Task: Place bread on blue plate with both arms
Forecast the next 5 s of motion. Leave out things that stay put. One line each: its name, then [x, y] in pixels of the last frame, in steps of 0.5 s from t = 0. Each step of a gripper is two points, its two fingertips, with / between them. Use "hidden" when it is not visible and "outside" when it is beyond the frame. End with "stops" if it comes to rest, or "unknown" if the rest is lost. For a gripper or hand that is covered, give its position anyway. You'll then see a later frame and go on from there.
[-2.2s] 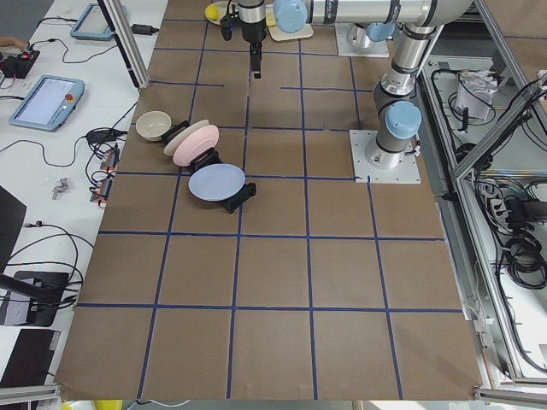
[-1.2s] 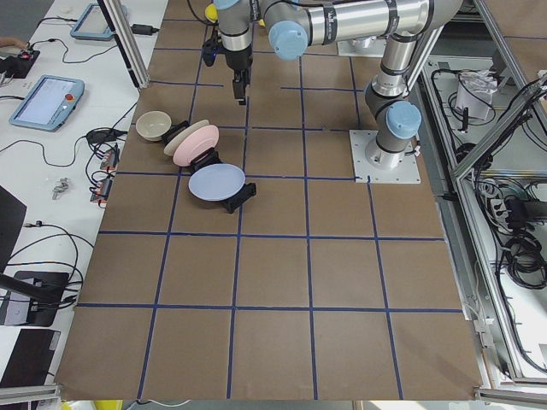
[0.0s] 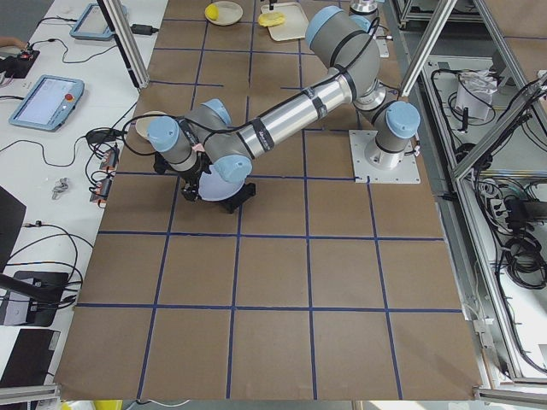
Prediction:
blue plate: [216, 182] [216, 182] hidden hidden hidden [259, 119] [257, 106] [255, 88] [253, 76] stops
yellow bread: [271, 19] [271, 19] hidden hidden hidden hidden hidden hidden [272, 1] stops
left gripper: [190, 201]/[196, 193] [199, 211]/[204, 204] [202, 204]/[207, 198] [205, 195]/[209, 191] [208, 187]/[212, 183] [235, 150]/[238, 147] [245, 125]/[247, 122] [247, 105]/[248, 102] [248, 91]/[249, 87] [247, 92]/[248, 89] [245, 95]/[246, 90]

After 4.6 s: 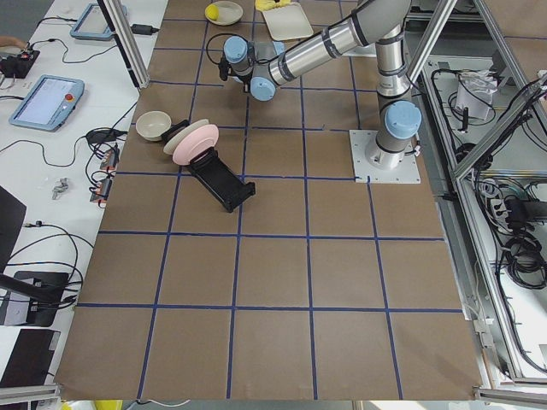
yellow bread: [272, 3] [273, 5] [266, 14] [259, 26] [256, 47] [254, 68] [250, 74] stops
left gripper: [247, 92]/[248, 89] [245, 95]/[246, 90] [249, 85]/[249, 80] [252, 76]/[252, 71] stops
right gripper: [277, 2]/[271, 0] [277, 5]/[270, 1] [269, 14]/[263, 10] [262, 27]/[256, 22] [260, 48]/[253, 43] [259, 70]/[251, 65] [256, 74]/[248, 69] [253, 73]/[244, 67] outside outside outside

